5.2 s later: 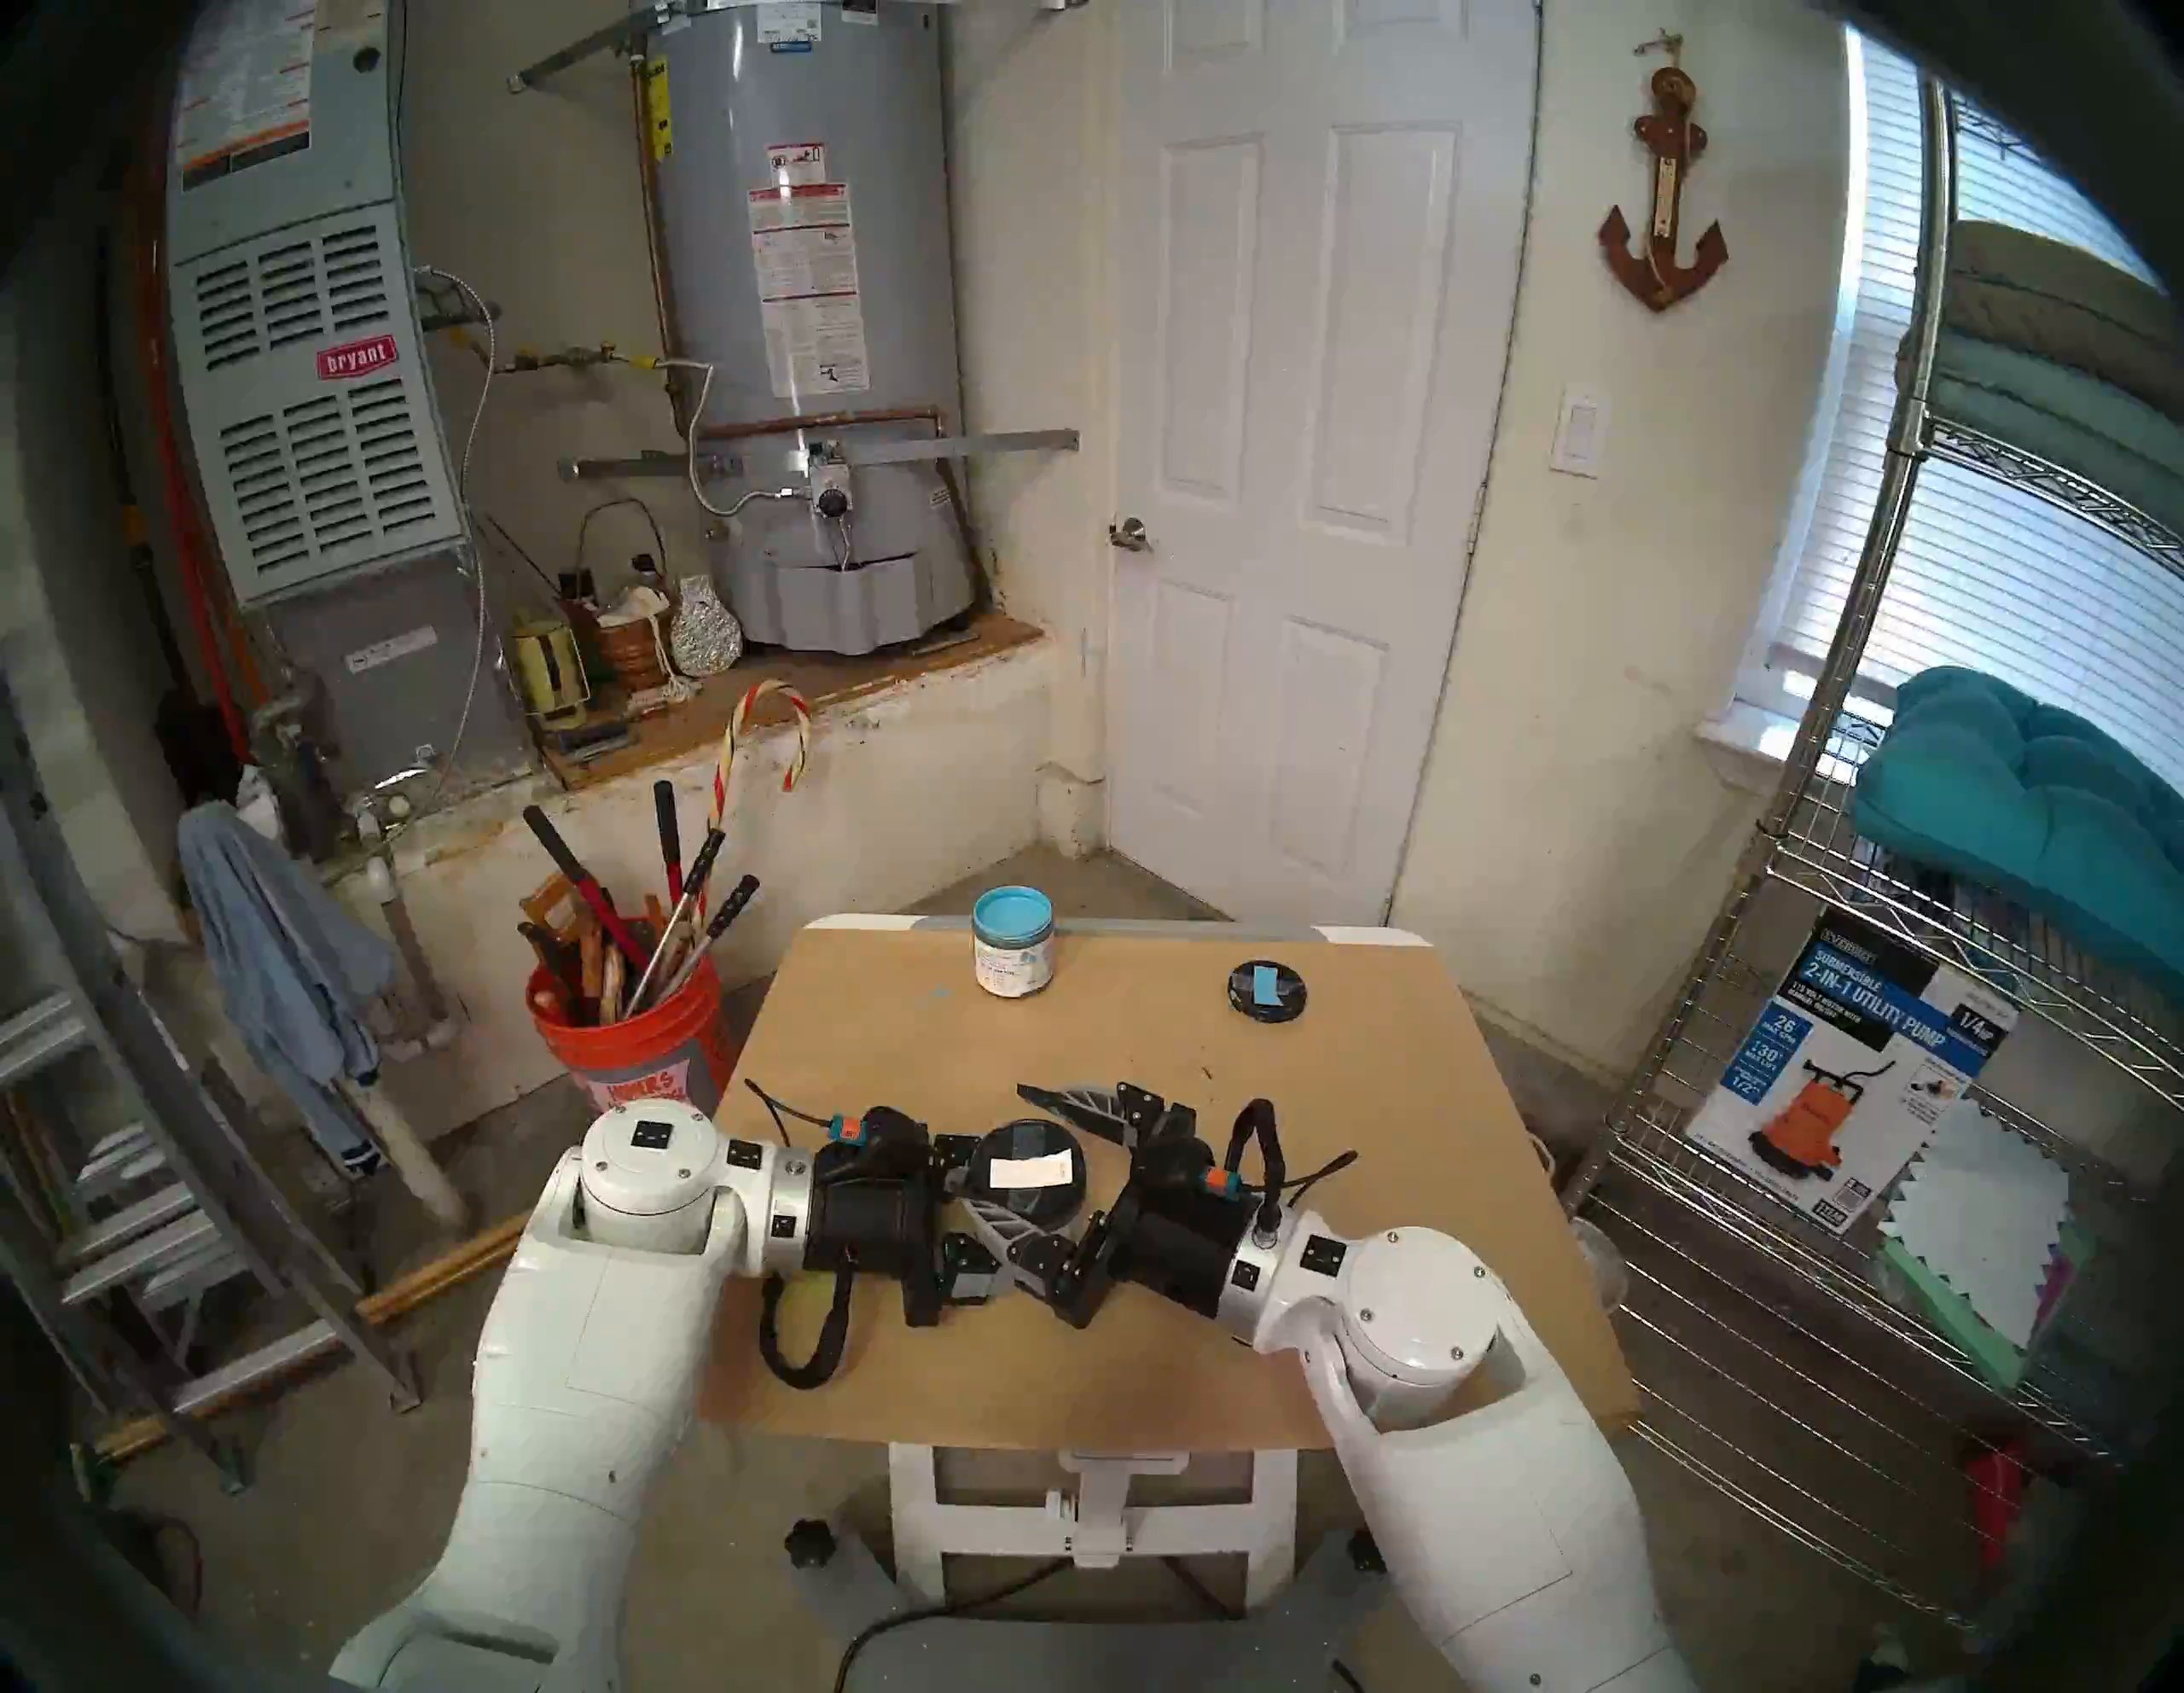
black lid with white label: [1027, 1174] [1029, 1170] [1032, 1156] [1036, 1124] [1054, 1077] [1102, 1047] [1132, 1075] [1145, 1090] [1154, 1096] stops
robot's left gripper: [1057, 1184]/[1071, 1243] [1057, 1185]/[1071, 1243] [1055, 1184]/[1070, 1242] [1051, 1181]/[1065, 1239] [1051, 1180]/[1064, 1238] [1049, 1182]/[1063, 1241] [1044, 1189]/[1062, 1259] [1041, 1180]/[1065, 1266] [1026, 1182]/[1052, 1269] [1002, 1198]/[1029, 1288] [986, 1212]/[1013, 1302]
robot's right gripper: [1026, 1096]/[959, 1188] [1006, 1119]/[967, 1188] [997, 1122]/[972, 1187] [1000, 1080]/[980, 1144] [1020, 1027]/[997, 1087] [1077, 999]/[1050, 1051] [1107, 1037]/[1080, 1088] [1119, 1043]/[1092, 1094] [1131, 1053]/[1103, 1102] stops

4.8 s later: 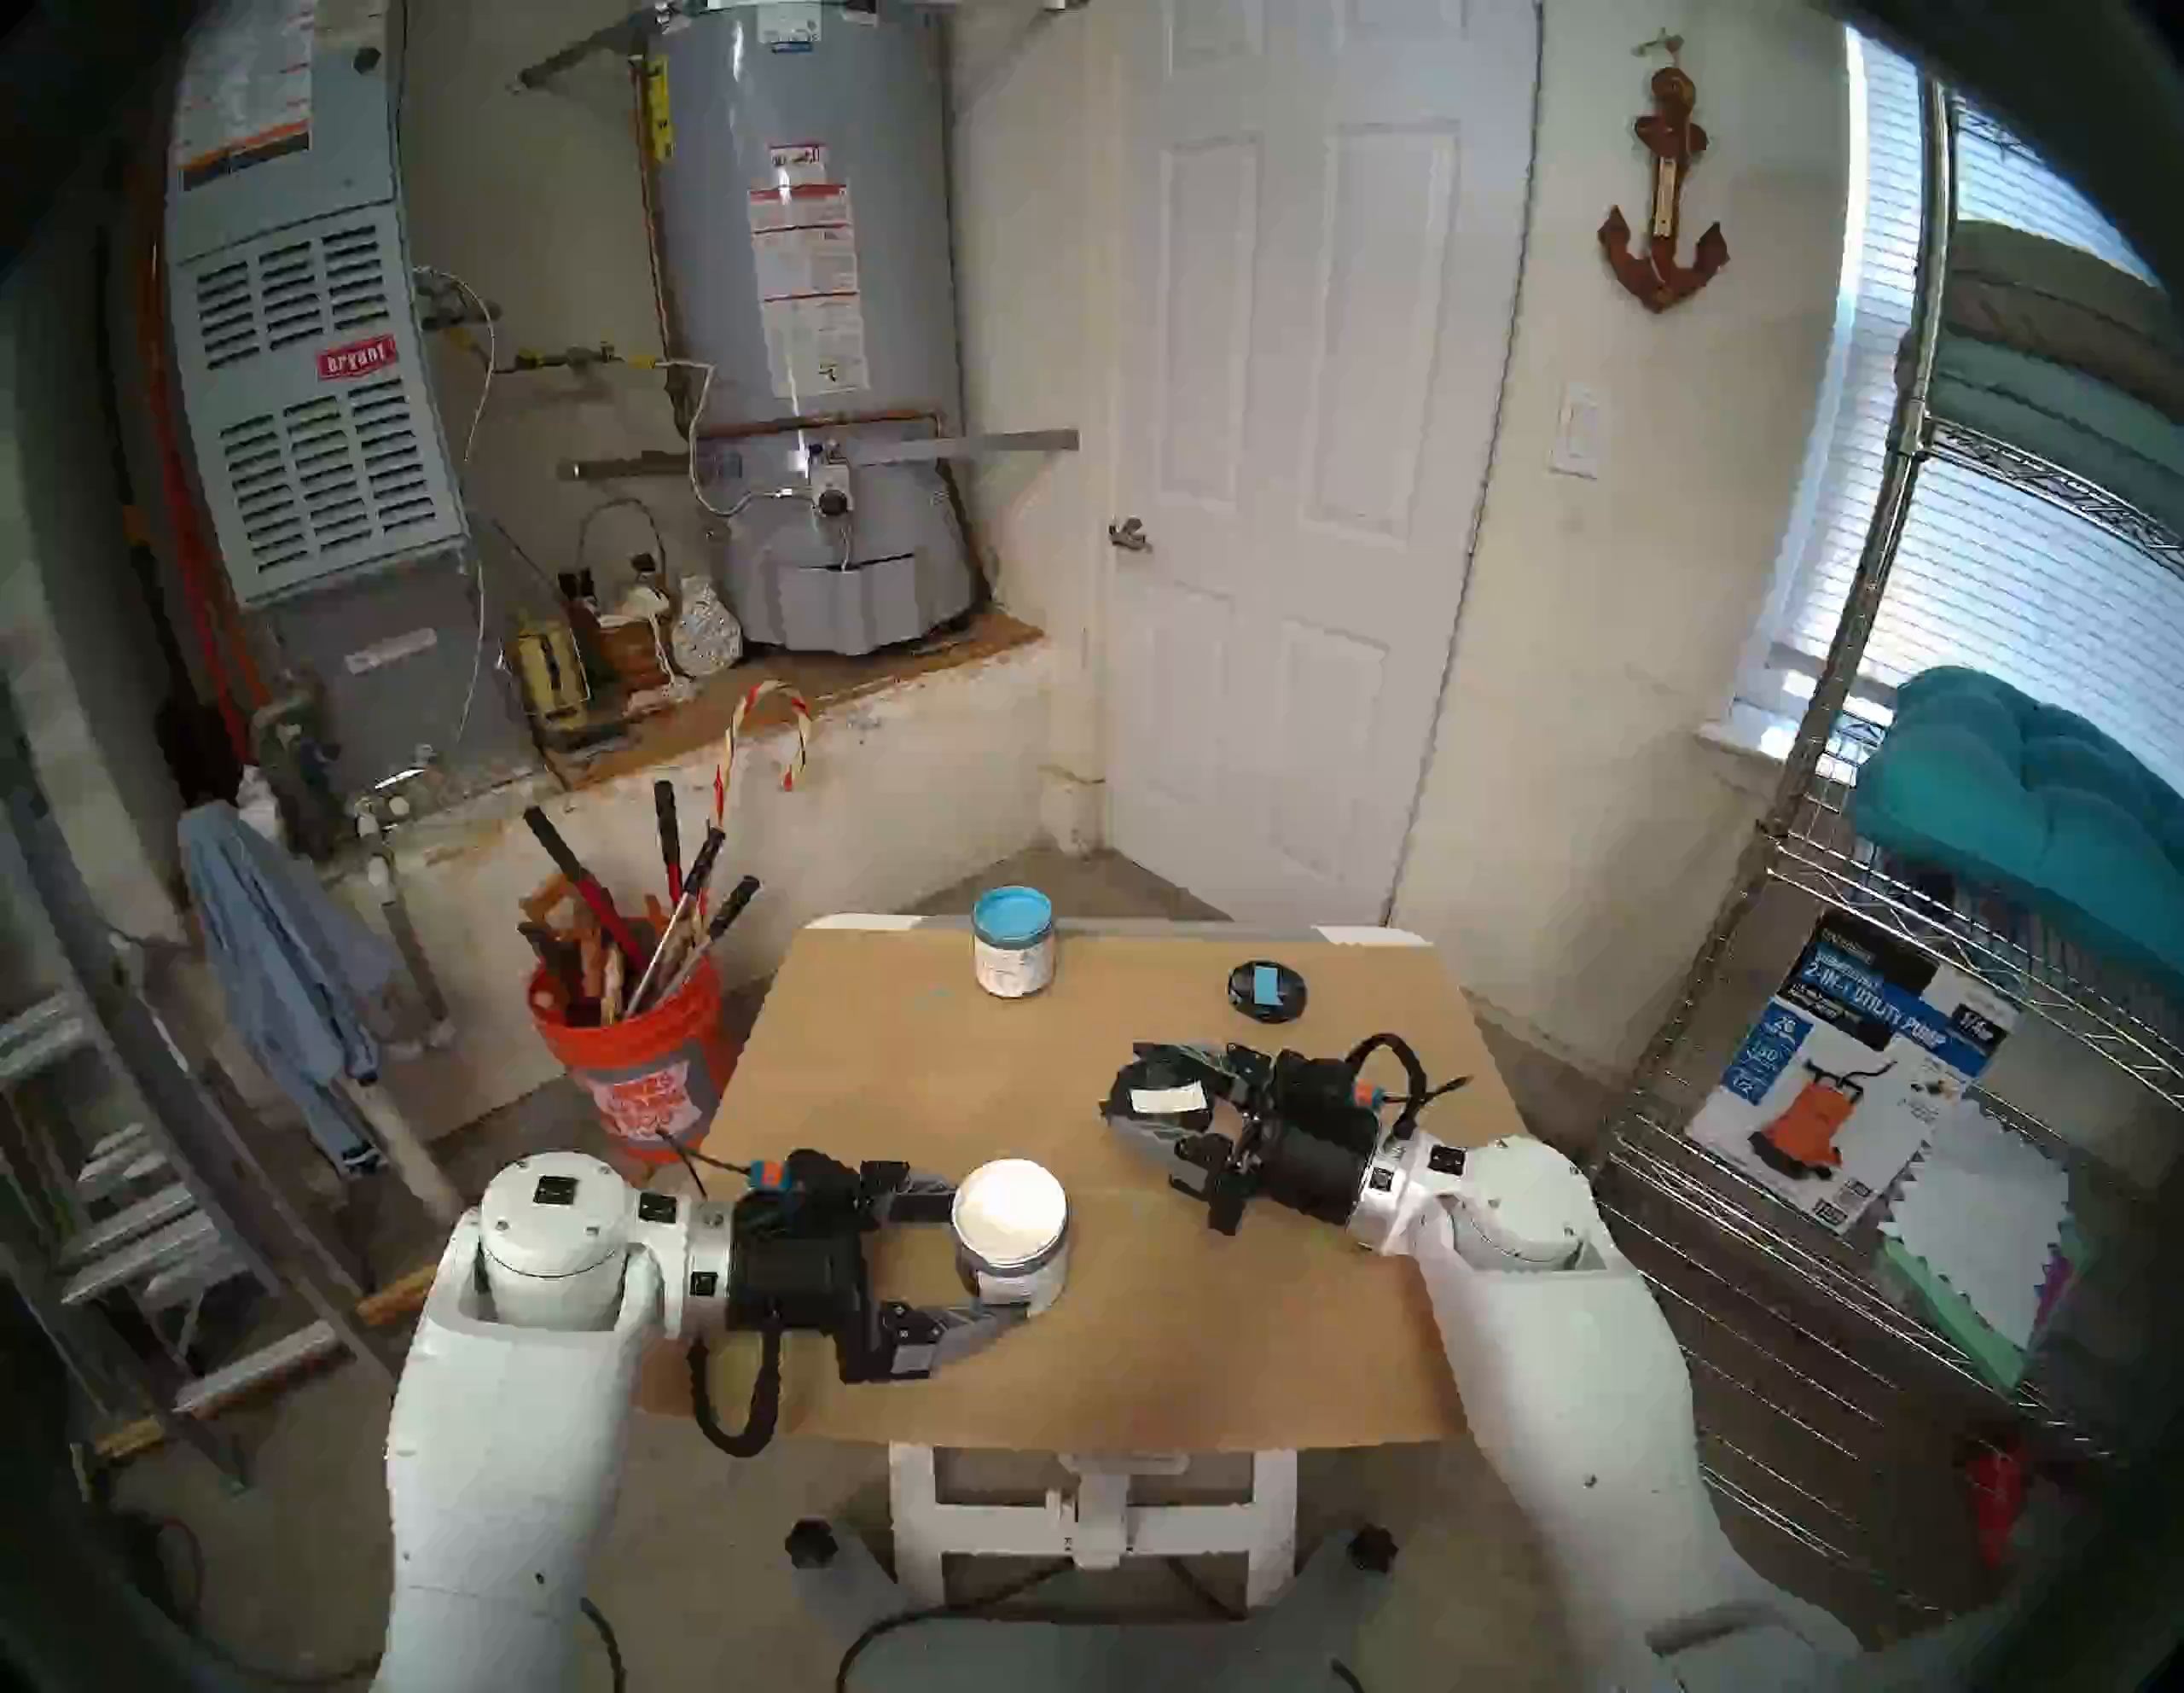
robot's left gripper: [991, 1208]/[1018, 1299] [973, 1208]/[1000, 1298] [933, 1212]/[961, 1302] [870, 1207]/[903, 1298] [835, 1203]/[872, 1295] [790, 1154]/[834, 1242] [727, 1032]/[787, 1107] [756, 838]/[839, 895] [814, 756]/[908, 797] [773, 727]/[876, 754] [785, 733]/[890, 753]
robot's right gripper: [1137, 1054]/[1109, 1102] [1135, 1059]/[1107, 1108] [1134, 1059]/[1107, 1108] [1148, 1057]/[1117, 1104] [1168, 1067]/[1135, 1113] [1200, 1026]/[1147, 1088] [1264, 921]/[1202, 967] [1340, 802]/[1263, 824] [1456, 767]/[1372, 768] [1505, 755]/[1415, 749] [1505, 785]/[1413, 769]

